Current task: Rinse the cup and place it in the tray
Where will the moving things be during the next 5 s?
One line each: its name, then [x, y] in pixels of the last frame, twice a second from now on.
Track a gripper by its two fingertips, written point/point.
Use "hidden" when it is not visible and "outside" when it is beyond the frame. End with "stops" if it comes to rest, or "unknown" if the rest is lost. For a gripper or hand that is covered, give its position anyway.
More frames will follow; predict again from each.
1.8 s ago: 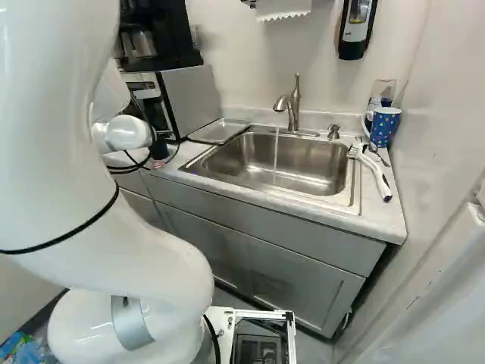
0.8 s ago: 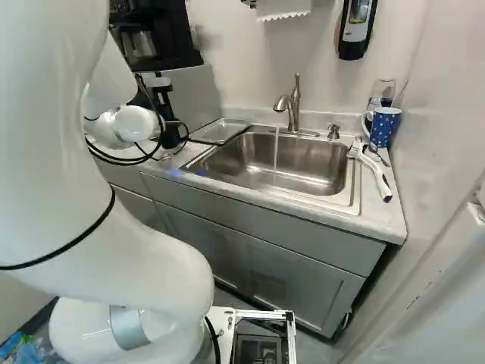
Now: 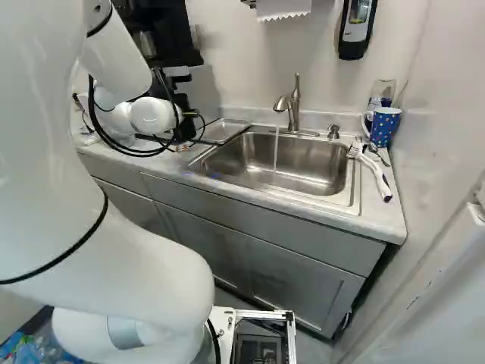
black cup: [183, 118] [196, 116] [207, 115] [219, 115] [232, 118] [244, 122] [249, 132] [255, 140] [265, 142] [277, 142] [279, 142]
black two-finger gripper: [174, 115]/[193, 115] [186, 113]/[206, 113] [198, 112]/[218, 112] [210, 111]/[230, 111] [222, 115]/[242, 115] [235, 118]/[255, 119] [240, 127]/[260, 129] [246, 136]/[266, 138] [256, 138]/[276, 140] [268, 138]/[287, 140] [270, 138]/[289, 140]

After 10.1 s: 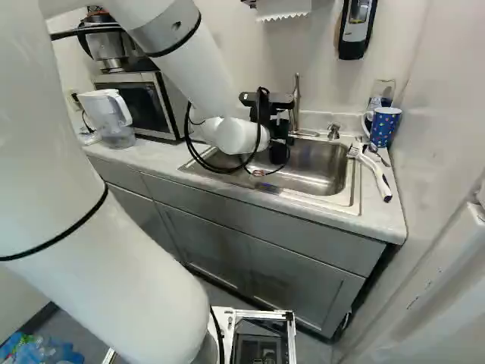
black cup: [279, 142] [278, 141] [277, 141] [264, 140] [254, 138] [250, 132] [248, 127] [247, 120] [246, 115] [245, 109] [244, 105]
black two-finger gripper: [270, 138]/[289, 140] [269, 138]/[288, 140] [268, 138]/[287, 140] [255, 136]/[275, 138] [245, 134]/[265, 136] [240, 129]/[260, 130] [239, 123]/[258, 124] [238, 116]/[258, 117] [236, 111]/[257, 111] [236, 104]/[256, 105] [235, 101]/[256, 102]

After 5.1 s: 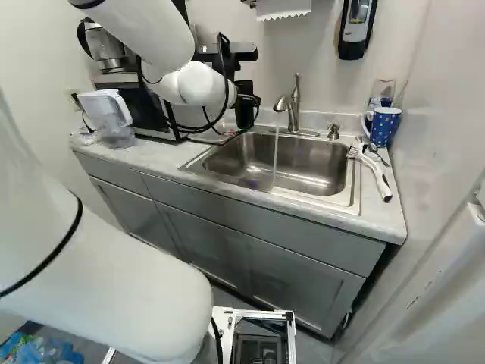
black two-finger gripper: [235, 100]/[255, 101] [236, 98]/[255, 104] [237, 95]/[254, 107] [240, 92]/[251, 109] [243, 91]/[248, 110] [245, 90]/[245, 111] [248, 90]/[242, 110] [251, 91]/[240, 110] [252, 92]/[239, 109] [251, 92]/[240, 110] [248, 90]/[242, 110]

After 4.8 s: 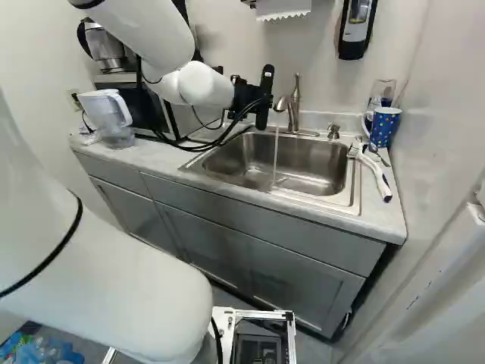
black cup: [245, 99] [244, 99] [243, 101] [243, 102] [244, 103] [244, 103] [244, 104] [244, 104] [237, 103] [228, 102] [225, 105]
black two-finger gripper: [249, 90]/[241, 110] [246, 89]/[244, 111] [243, 90]/[247, 111] [241, 92]/[250, 109] [238, 94]/[253, 107] [236, 97]/[255, 104] [235, 100]/[255, 101] [235, 100]/[255, 101] [228, 99]/[248, 100] [219, 98]/[238, 98] [216, 101]/[235, 101]

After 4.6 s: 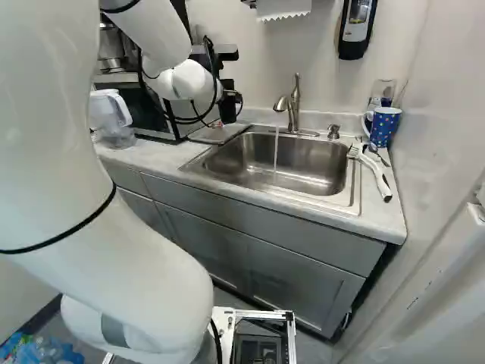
black cup: [226, 102] [224, 106] [223, 111] [221, 115] [222, 117] stops
black two-finger gripper: [217, 98]/[236, 98] [215, 102]/[235, 102] [214, 107]/[233, 107] [213, 111]/[231, 111] [214, 113]/[232, 113] [213, 115]/[234, 115] [206, 114]/[240, 115] [205, 109]/[240, 110] [204, 102]/[240, 102] [207, 94]/[244, 95] [212, 86]/[249, 87]

